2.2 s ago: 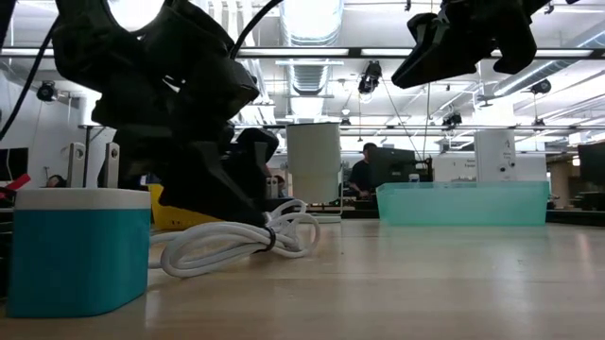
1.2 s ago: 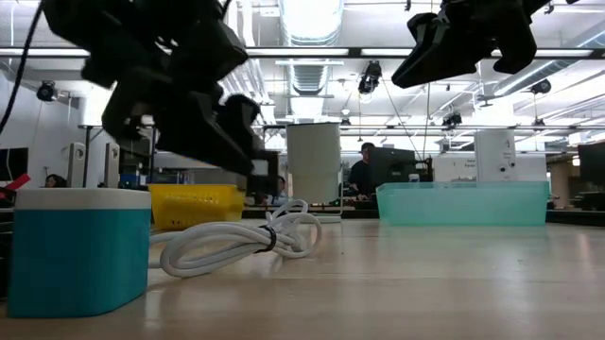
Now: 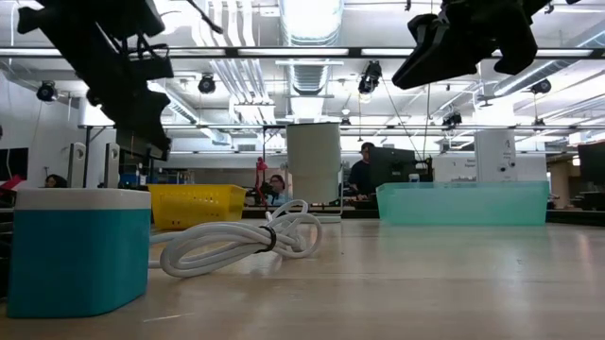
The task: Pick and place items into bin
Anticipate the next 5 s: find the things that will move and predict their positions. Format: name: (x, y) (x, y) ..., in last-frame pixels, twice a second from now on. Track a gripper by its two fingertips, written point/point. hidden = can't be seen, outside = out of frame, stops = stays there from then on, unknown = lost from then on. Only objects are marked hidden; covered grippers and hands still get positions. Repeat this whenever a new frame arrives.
black power adapter: (157, 150) (144, 163) hidden hidden hidden hidden hidden hidden hidden hidden hidden
teal and white charger: (80, 249) (80, 249) (80, 249) (80, 249) (80, 249) (80, 249) (82, 249) (85, 249) (85, 249) (99, 248) (116, 213)
white coiled cable: (240, 242) (240, 242) (240, 242) (240, 242) (240, 242) (240, 242) (240, 242) (240, 242) (240, 242) (246, 242) (417, 237)
robot's left gripper: (155, 140)/(165, 145) (140, 151)/(152, 157) (137, 154)/(152, 165) (193, 144)/(201, 145) (239, 93)/(206, 61) (203, 60)/outside (182, 186)/(46, 163) (185, 201)/(48, 181) (180, 208)/(50, 186) (183, 250)/(54, 247) (153, 229)/(99, 223)
robot's right gripper: (397, 87)/(394, 85) (399, 91)/(396, 89) (399, 92)/(396, 90) (399, 91)/(396, 90) (400, 93)/(396, 91) (400, 93)/(397, 92) (400, 93)/(397, 92) (400, 93)/(397, 92) (403, 99)/(399, 98) stops

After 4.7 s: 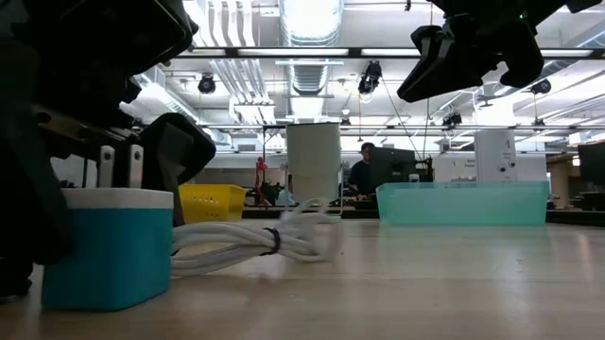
teal and white charger: (109, 246) (121, 191) (151, 156) (153, 135) (138, 152) (125, 176) (128, 190) hidden hidden hidden hidden
white coiled cable: (251, 242) (529, 234) (592, 235) stops
robot's left gripper: (174, 250)/(74, 249) (152, 200)/(97, 191) (166, 153)/(149, 150) (156, 124)/(156, 125) (138, 134)/(143, 138) (117, 164)/(123, 170) (125, 162)/(132, 173) (205, 120)/(206, 115) (210, 118)/(209, 111) (211, 127)/(210, 122) (213, 125)/(213, 119)
robot's right gripper: (403, 100)/(399, 98) (402, 99)/(399, 97) (404, 102)/(400, 100) (406, 106)/(402, 104) (408, 109)/(404, 107) (409, 112)/(405, 110) (410, 113)/(406, 111) (434, 94)/(421, 94) outside/(532, 118) outside/(540, 158) (583, 169)/(512, 170)

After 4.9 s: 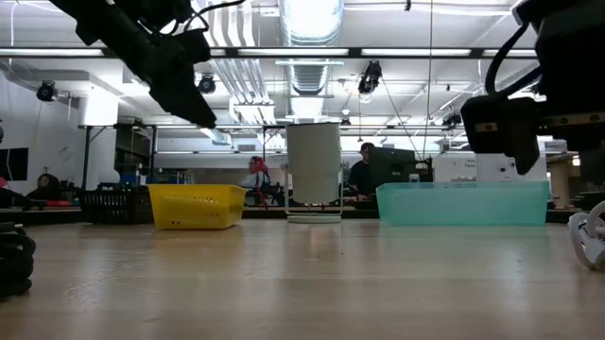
white coiled cable: (594, 236) (594, 236) (579, 233) (502, 182) (425, 131) (425, 196) hidden hidden hidden hidden hidden
robot's left gripper: (213, 125)/(213, 119) (213, 125)/(213, 120) (213, 126)/(213, 120) (213, 126)/(213, 120) (213, 126)/(212, 120) (212, 126)/(212, 121) (203, 130)/(205, 116) (75, 163)/(91, 136) outside outside outside
robot's right gripper: (594, 173)/(520, 173) outside/(525, 228) (567, 253)/(536, 249) (416, 131)/(416, 131) (435, 138)/(435, 138) (432, 162)/(436, 160) (395, 130)/(397, 131) (383, 119)/(385, 121) (358, 143)/(360, 143) (339, 154)/(342, 153) (341, 154)/(343, 153)

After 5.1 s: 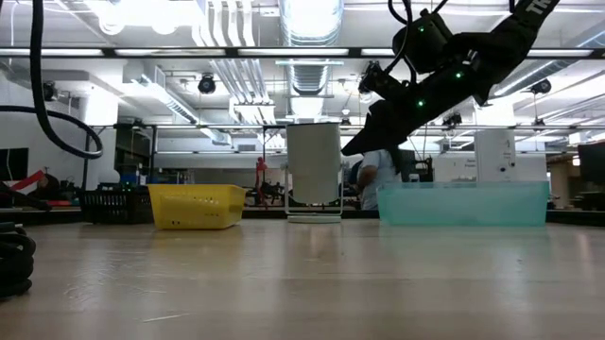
light grey bundled cable: hidden hidden (9, 127) (161, 30) (225, 53) (275, 53) (310, 56) (317, 54) (318, 57) (357, 89) (405, 127)
robot's left gripper: outside outside outside (162, 18)/(162, 17) (223, 52)/(223, 52) (275, 50)/(275, 50) (307, 58)/(307, 58) (314, 52)/(314, 52) (313, 53)/(314, 53) (297, 65)/(301, 65) (271, 84)/(273, 82)
robot's right gripper: (341, 154)/(343, 153) (343, 157)/(345, 156) (346, 160)/(347, 159) (329, 77)/(325, 81) outside/(310, 7) outside/(299, 11) (308, 21)/(298, 28) (306, 27)/(300, 29) (302, 27)/(302, 27) (343, 93)/(343, 93) (423, 137)/(423, 136)

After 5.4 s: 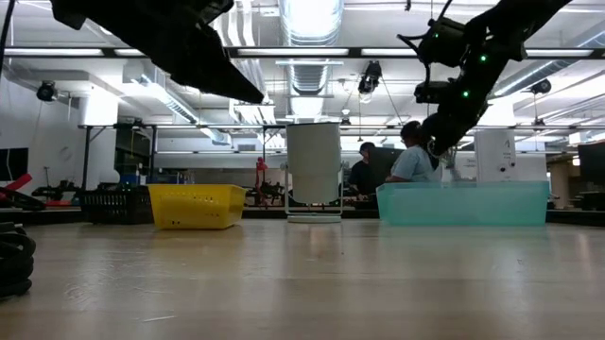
small black bundled cable: (6, 231) (6, 231) (6, 231) (6, 231) (6, 231) (28, 233) (130, 182) (250, 118) (332, 78) (355, 74) (361, 73)
robot's left gripper: (260, 98)/(261, 97) (226, 128)/(214, 113) (105, 169)/(117, 135) outside outside outside (221, 137)/(220, 137) (312, 85)/(312, 86) (338, 70)/(338, 71) (357, 69)/(358, 69) (367, 63)/(367, 63)
robot's right gripper: (436, 154)/(439, 151) (430, 156)/(437, 152) (381, 133)/(385, 132) (377, 131)/(380, 131) (377, 131)/(379, 130) (377, 131)/(379, 130) (372, 104)/(368, 107) (392, 31)/(378, 32) (368, 36)/(352, 36) (365, 34)/(351, 33) (357, 42)/(349, 41)

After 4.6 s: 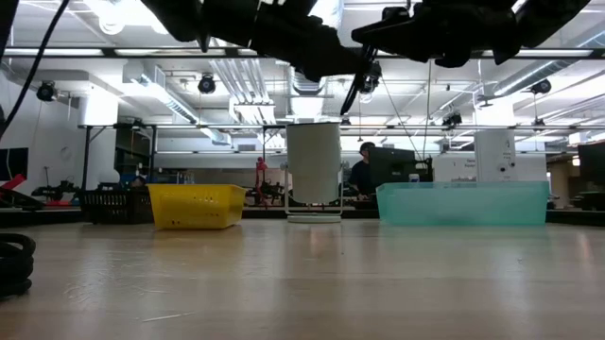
small black bundled cable: (360, 74) (361, 72) (365, 76) (393, 97) (425, 115) hidden hidden hidden hidden hidden hidden
large black cable bundle with red tie: (8, 265) (8, 265) (8, 265) (8, 265) (8, 265) (8, 265) (8, 265) (32, 247) (93, 202) (154, 157) (281, 106)
robot's left gripper: (363, 67)/(363, 67) (367, 63)/(367, 63) (366, 57)/(368, 59) (322, 89)/(325, 93) (231, 125)/(230, 123) (192, 114)/(183, 94) (7, 129)/outside outside outside (75, 210)/(65, 211) (294, 107)/(294, 108)
robot's right gripper: (362, 37)/(350, 36) (356, 42)/(350, 41) (354, 41)/(352, 40) (370, 84)/(370, 83) (417, 126)/(419, 122) (420, 133)/(427, 127) (419, 132)/(427, 128) (418, 132)/(427, 129) (415, 132)/(423, 130) (410, 128)/(418, 128) (391, 72)/(385, 76)

